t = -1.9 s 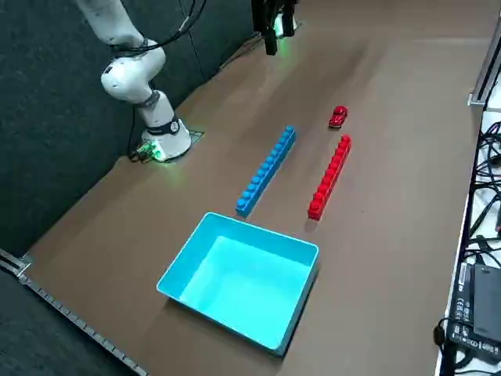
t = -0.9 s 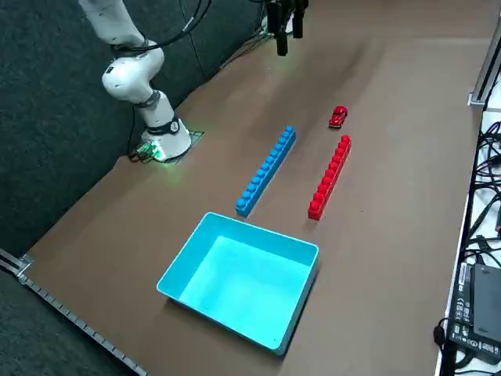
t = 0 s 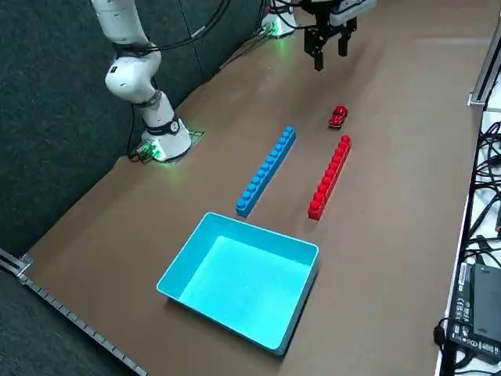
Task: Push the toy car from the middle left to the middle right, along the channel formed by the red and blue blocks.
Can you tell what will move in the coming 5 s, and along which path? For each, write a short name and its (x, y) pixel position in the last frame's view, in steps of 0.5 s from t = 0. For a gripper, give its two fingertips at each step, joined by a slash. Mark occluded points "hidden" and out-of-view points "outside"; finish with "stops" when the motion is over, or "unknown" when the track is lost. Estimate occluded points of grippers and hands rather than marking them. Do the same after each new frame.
gripper: (317, 70)/(342, 56) (325, 79)/(351, 68) (326, 89)/(353, 81) (328, 94)/(355, 90) (328, 99)/(354, 97) (329, 103)/(353, 103) (331, 108)/(352, 108) (330, 111)/(350, 112) (332, 115)/(347, 116) stops

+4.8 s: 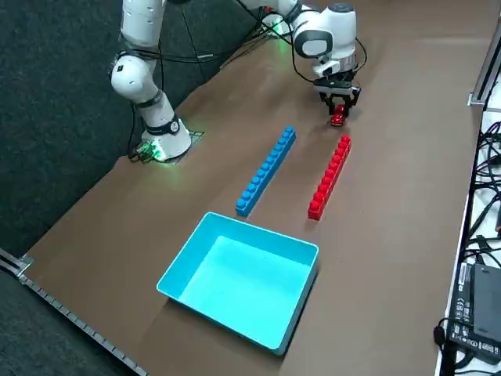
red toy car: (338, 114) (340, 112) (341, 110) (342, 107) (344, 104) (345, 101) (345, 99) (345, 97) (334, 121) (321, 150) (308, 179)
gripper: (333, 114)/(345, 115) (335, 111)/(347, 113) (336, 109)/(348, 111) (339, 105)/(351, 107) (339, 104)/(352, 106) (341, 101)/(353, 103) (340, 101)/(353, 103) (340, 100)/(354, 101) (340, 96)/(356, 98) (342, 83)/(364, 85) (346, 79)/(369, 80)

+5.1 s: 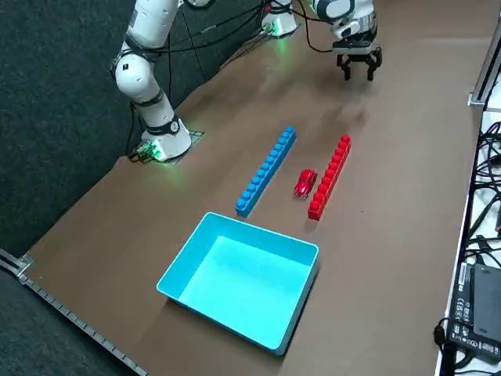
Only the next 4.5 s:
red toy car: (305, 183) (287, 226) stops
gripper: (347, 79)/(371, 79) (351, 68)/(378, 65) (343, 72)/(372, 68) (336, 74)/(364, 66) (318, 75)/(344, 64) (303, 66)/(324, 53) (293, 57)/(310, 41) (287, 55)/(304, 38) (278, 49)/(295, 33) (269, 48)/(284, 33)

